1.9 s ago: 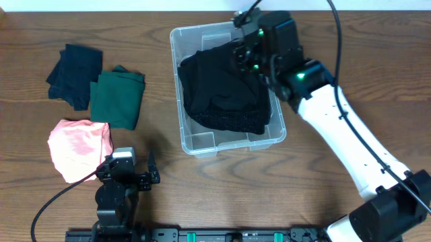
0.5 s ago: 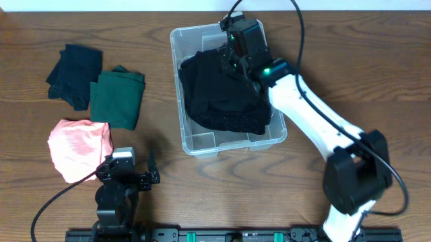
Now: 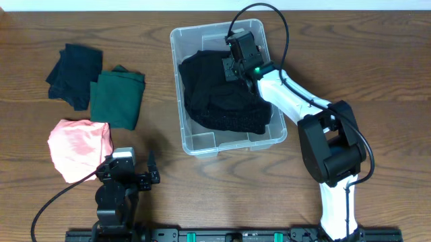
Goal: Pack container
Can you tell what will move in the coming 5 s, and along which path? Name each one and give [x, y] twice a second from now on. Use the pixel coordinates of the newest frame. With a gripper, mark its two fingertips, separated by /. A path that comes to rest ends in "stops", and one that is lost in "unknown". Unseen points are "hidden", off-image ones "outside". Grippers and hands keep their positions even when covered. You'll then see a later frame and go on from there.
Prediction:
robot's left gripper: [116, 153]/[151, 151] [116, 153]/[151, 151] [116, 153]/[151, 151] [116, 153]/[151, 151] [116, 153]/[151, 151] [116, 153]/[151, 151] [116, 153]/[151, 151] [116, 153]/[151, 151] [110, 149]/[146, 145] [65, 119]/[111, 109] [79, 121]/[120, 112]
robot's right gripper: [234, 63]/[234, 63] [233, 62]/[233, 62] [222, 117]/[222, 117] [221, 121]/[221, 121] [233, 57]/[233, 57] [234, 95]/[234, 95] [226, 74]/[246, 70] [300, 17]/[337, 22] [310, 31]/[346, 39] stops

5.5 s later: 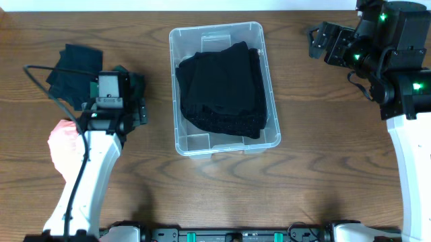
clear plastic bin: [224, 89] [224, 89] [224, 89] [225, 89] [226, 89] [244, 118] [255, 108] [254, 93] [259, 92] stops
black garment: [222, 90] [222, 90] [222, 90] [223, 90] [224, 90] [249, 120] [258, 111] [255, 96] [259, 94] stops
robot's left gripper: [97, 112]/[133, 109] [132, 79]/[158, 75] [156, 82]/[180, 79] [174, 84]/[184, 84] [179, 91]/[185, 91] [204, 98]/[205, 98] [212, 93]/[213, 93] [210, 85]/[211, 84] [209, 82]/[225, 80] [166, 80]/[186, 77] [131, 99]/[151, 102]

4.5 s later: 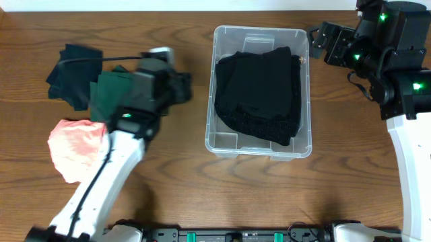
green folded cloth: [117, 98] [117, 98] [117, 98] [117, 98] [117, 98] [116, 97] [116, 95] [123, 86] [142, 64] [208, 52] [242, 45]
robot's left gripper: [166, 80]/[186, 77] [131, 99]/[151, 102] [130, 105]/[148, 112] [128, 104]/[144, 111] [125, 108]/[140, 115] [116, 106]/[131, 113] [122, 110]/[126, 113] [117, 98]/[119, 98] [132, 72]/[133, 73] [197, 39]/[199, 40] [230, 39]/[232, 40]

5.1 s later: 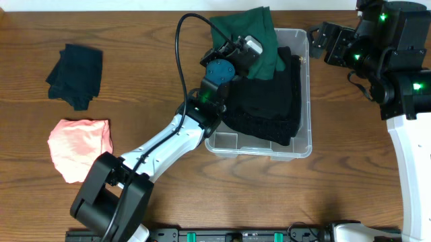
green folded cloth: [246, 44] [248, 54] stops
robot's left gripper: [231, 37]/[233, 38] [233, 52]/[234, 53] [222, 43]/[249, 62] [226, 45]/[238, 52] [232, 30]/[243, 35] [237, 49]/[255, 57] [234, 61]/[263, 73] [213, 66]/[247, 82] [161, 63]/[200, 66] [88, 78]/[124, 73] [84, 84]/[114, 87]

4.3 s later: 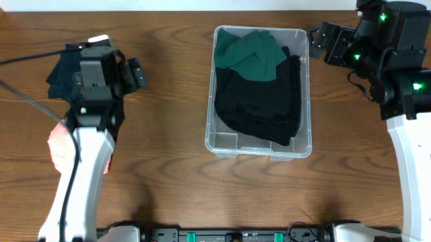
navy folded cloth: [76, 76] [76, 76] [76, 76] [76, 76] [74, 75] [72, 73] [78, 71] [84, 68] [107, 58] [185, 70] [238, 95]
robot's left gripper: [94, 74]/[130, 65] [85, 82]/[117, 84] [83, 90]/[112, 94] [78, 85]/[108, 91] [66, 82]/[96, 87] [73, 80]/[91, 84] [84, 86]/[85, 86] [78, 73]/[79, 73] [100, 54]/[100, 55] [183, 53]/[183, 53] [235, 87]/[235, 88]

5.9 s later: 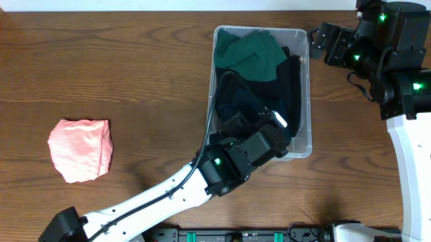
navy folded cloth: [252, 126] [251, 126] [251, 127] [252, 128] [252, 130] [254, 133] stops
robot's left gripper: [241, 115]/[258, 134] [251, 102]/[263, 111] [274, 122]/[282, 131] [274, 125]/[283, 133] [261, 95]/[273, 102] [268, 115]/[277, 120] [262, 95]/[275, 101] [266, 126]/[277, 132] [263, 128]/[275, 134] [204, 75]/[226, 78] [98, 112]/[125, 107]

